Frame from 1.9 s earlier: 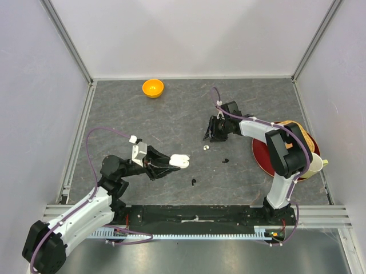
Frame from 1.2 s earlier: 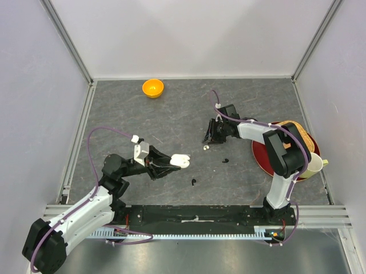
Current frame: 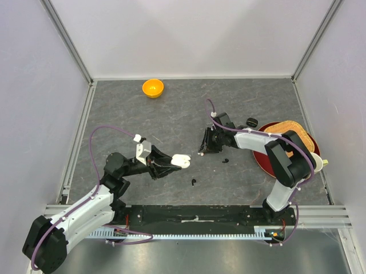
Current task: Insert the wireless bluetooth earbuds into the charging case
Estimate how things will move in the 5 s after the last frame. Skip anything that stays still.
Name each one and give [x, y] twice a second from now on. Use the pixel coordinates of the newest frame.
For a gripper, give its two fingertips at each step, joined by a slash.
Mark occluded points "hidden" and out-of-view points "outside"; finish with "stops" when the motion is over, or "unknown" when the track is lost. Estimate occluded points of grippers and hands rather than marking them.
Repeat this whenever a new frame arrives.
robot's right gripper: [200, 151]/[204, 152] [200, 150]/[206, 151] [194, 152]/[198, 150] [192, 155]/[197, 153] [193, 158]/[197, 155] [195, 158]/[199, 155] [196, 156]/[200, 154] [199, 155]/[202, 153] [201, 154]/[204, 151] stops

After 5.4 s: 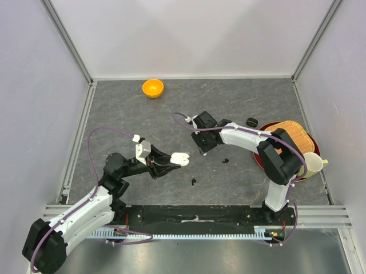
white earbud: [204, 153] [205, 152] [205, 152] [205, 152] [205, 152] [205, 152] [204, 152] [203, 152] [202, 153] [203, 151] [204, 142]
robot's right gripper: [201, 152]/[205, 150] [203, 152]/[208, 149] [207, 147]/[213, 145] [207, 150]/[213, 148] [207, 150]/[212, 149] [206, 151]/[210, 150] [205, 152]/[207, 151] [204, 151]/[204, 151] [203, 152]/[203, 152] [204, 150]/[204, 150] [207, 135]/[207, 135]

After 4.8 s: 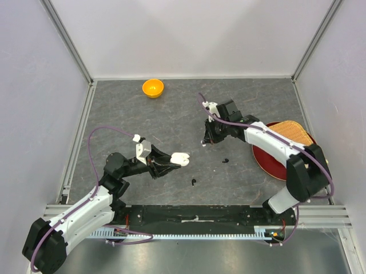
white charging case: [180, 159] [180, 160] [181, 162] [182, 166] [182, 167] [183, 168] [183, 169] [184, 169] [183, 168] [183, 166] [183, 165]
white earbud: [203, 143] [205, 141] [202, 143] [188, 158] [183, 166] [182, 167] [182, 167] [181, 167] [180, 167] stops
robot's left gripper: [180, 160]/[180, 165] [180, 160]/[181, 165] [181, 162]/[182, 167] [182, 166]/[182, 172] [183, 169]/[182, 174] [183, 169]/[183, 174] [183, 169]/[183, 174] [183, 170]/[183, 175] [183, 169]/[183, 174] [183, 166]/[183, 171] [183, 166]/[183, 171]
robot's right gripper: [204, 142]/[204, 142] [211, 135]/[211, 135] [202, 143]/[202, 143] [188, 156]/[188, 156] [181, 164]/[181, 164] [181, 165]/[181, 165] [181, 166]/[181, 166] [180, 167]/[180, 167] [180, 167]/[180, 165] [179, 166]/[179, 160] [179, 159]/[179, 159]

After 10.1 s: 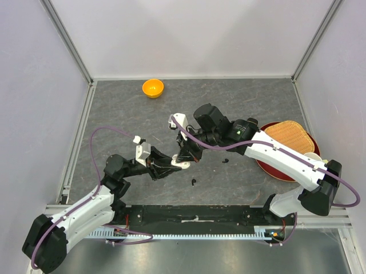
white charging case: [181, 162] [180, 160] [180, 160] [180, 160] [179, 158] [180, 155] [182, 148] [183, 148] [182, 147] [181, 148] [180, 149]
robot's left gripper: [181, 162]/[181, 167] [180, 160]/[181, 165] [180, 161]/[181, 166] [180, 161]/[181, 166] [179, 158]/[180, 162] [179, 153]/[181, 156] [181, 148]/[184, 148] [183, 150]/[186, 149] [182, 148]/[185, 147] [181, 151]/[184, 149] [179, 152]/[183, 150]
robot's right gripper: [177, 159]/[177, 159] [176, 163]/[179, 155] [186, 138]/[198, 124] [180, 140]/[195, 133] [176, 144]/[189, 138] [181, 145]/[195, 142] [204, 134]/[221, 137] [211, 134]/[228, 138] stops

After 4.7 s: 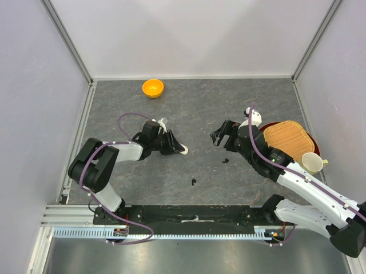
robot's left gripper: [181, 151]/[184, 149] [178, 152]/[182, 150] [171, 153]/[178, 151] [161, 147]/[170, 145] [144, 134]/[160, 134] [148, 138]/[165, 141] [150, 139]/[167, 142] stops
robot's right gripper: [212, 134]/[228, 138] [211, 135]/[228, 138] [212, 137]/[229, 140] [215, 136]/[232, 139] [225, 130]/[243, 135] [242, 116]/[260, 122] [246, 107]/[257, 120] [252, 105]/[255, 121] [253, 112]/[253, 127] [255, 117]/[254, 129] [254, 121]/[254, 129]

